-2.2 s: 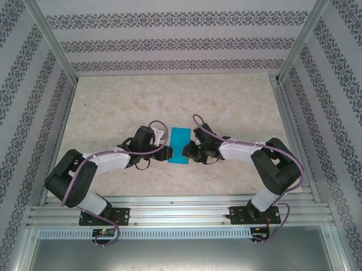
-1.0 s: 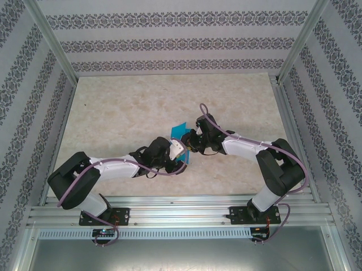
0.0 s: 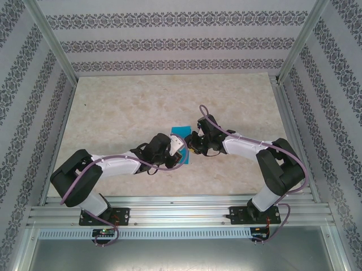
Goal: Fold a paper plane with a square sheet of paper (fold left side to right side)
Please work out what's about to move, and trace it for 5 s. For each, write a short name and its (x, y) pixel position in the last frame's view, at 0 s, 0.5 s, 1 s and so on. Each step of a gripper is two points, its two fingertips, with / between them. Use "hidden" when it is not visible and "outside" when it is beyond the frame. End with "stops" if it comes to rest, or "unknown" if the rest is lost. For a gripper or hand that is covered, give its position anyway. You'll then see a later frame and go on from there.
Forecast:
robot's left gripper: (180, 156)/(181, 156) (177, 151)/(177, 152) (172, 149)/(173, 149) stops
robot's right gripper: (183, 145)/(187, 148) (188, 149)/(190, 150) (186, 162)/(186, 162) (185, 162)/(185, 162) (185, 162)/(185, 162) (184, 162)/(185, 162) (184, 162)/(185, 162) (184, 157)/(186, 158) (184, 154)/(186, 155) (178, 148)/(179, 149) (176, 150)/(178, 150)

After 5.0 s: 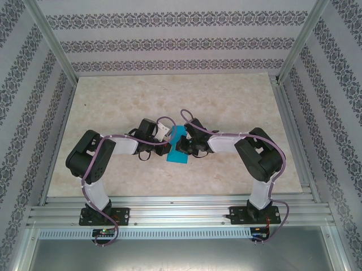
robot's left gripper: (171, 148)/(171, 148) (171, 148)/(171, 148) (167, 144)/(170, 145) (172, 152)/(173, 152) (172, 158)/(173, 158) stops
robot's right gripper: (177, 150)/(178, 150) (176, 150)/(178, 151) (177, 150)/(178, 151) (177, 150)/(178, 151) (177, 151)/(178, 151) (176, 150)/(178, 151) (174, 153)/(174, 153) (173, 153)/(174, 153) (180, 149)/(181, 149) (193, 140)/(194, 140) (178, 145)/(179, 145)

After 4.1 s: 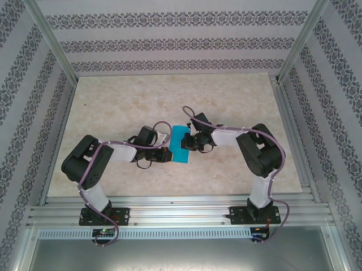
robot's left gripper: (172, 159)/(172, 159) (172, 159)/(173, 159) (172, 159)/(172, 159) (171, 159)/(171, 159) (175, 152)/(176, 152) (172, 157)/(172, 157) (165, 163)/(165, 163) (163, 153)/(166, 153) (170, 150)/(174, 149) (171, 148)/(172, 148) (171, 148)/(171, 148)
robot's right gripper: (182, 147)/(183, 147) (195, 137)/(196, 137) (178, 146)/(179, 147) (180, 149)/(181, 149) (180, 149)/(181, 149) (180, 149)/(181, 150) (180, 149)/(181, 150) (185, 137)/(191, 139) (185, 144)/(190, 146) (184, 146)/(189, 148) (181, 145)/(185, 148)

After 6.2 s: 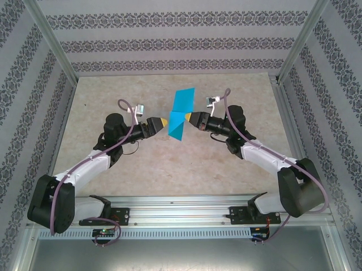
blue paper sheet: (182, 112) (180, 110) (178, 107) (174, 115) (175, 126) (176, 138) stops
robot's left gripper: (161, 127)/(167, 123) (174, 123)/(176, 122) (174, 123)/(174, 123) (170, 129)/(170, 129) (166, 143)/(166, 143) (173, 147)/(181, 154) (156, 130)/(169, 129) (156, 139)/(166, 135) (159, 142)/(169, 137) (167, 140)/(175, 136) (168, 140)/(175, 136)
robot's right gripper: (185, 117)/(185, 117) (181, 112)/(181, 112) (183, 112)/(183, 112) (204, 112)/(210, 114) (229, 129)/(238, 132) (233, 135)/(242, 140) (201, 140)/(209, 143) (178, 129)/(185, 131) (181, 130)/(188, 132) stops

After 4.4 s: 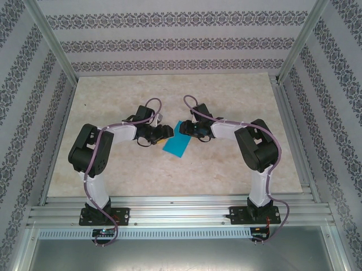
blue paper sheet: (179, 139) (178, 139) (180, 139) (181, 140) (180, 142) (180, 142) (180, 144) stops
robot's left gripper: (165, 140)/(173, 136) (168, 140)/(176, 136) (170, 139)/(176, 136) (173, 137)/(174, 137) (171, 142)/(171, 142) (172, 143)/(172, 143) (170, 144)/(172, 143) (165, 131)/(171, 129) (175, 140)/(178, 139) stops
robot's right gripper: (181, 131)/(188, 132) (180, 131)/(187, 133) (180, 131)/(186, 133) (179, 131)/(186, 133) (176, 146)/(186, 142) (168, 164)/(177, 155) (171, 156)/(171, 156) (172, 159)/(172, 159) (173, 158)/(173, 158) (181, 154)/(181, 154) (183, 155)/(183, 155)

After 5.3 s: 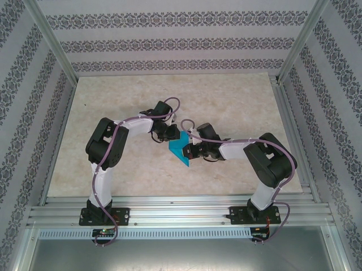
robot's left gripper: (176, 139)/(179, 139) (177, 139)/(179, 139) (177, 139)/(179, 139) (177, 139)/(179, 139) (177, 139)/(179, 139) (176, 139)/(179, 139) (172, 134)/(178, 133) (175, 143)/(176, 142) (175, 147)/(177, 146) (173, 151)/(175, 150) (173, 151)/(175, 150)

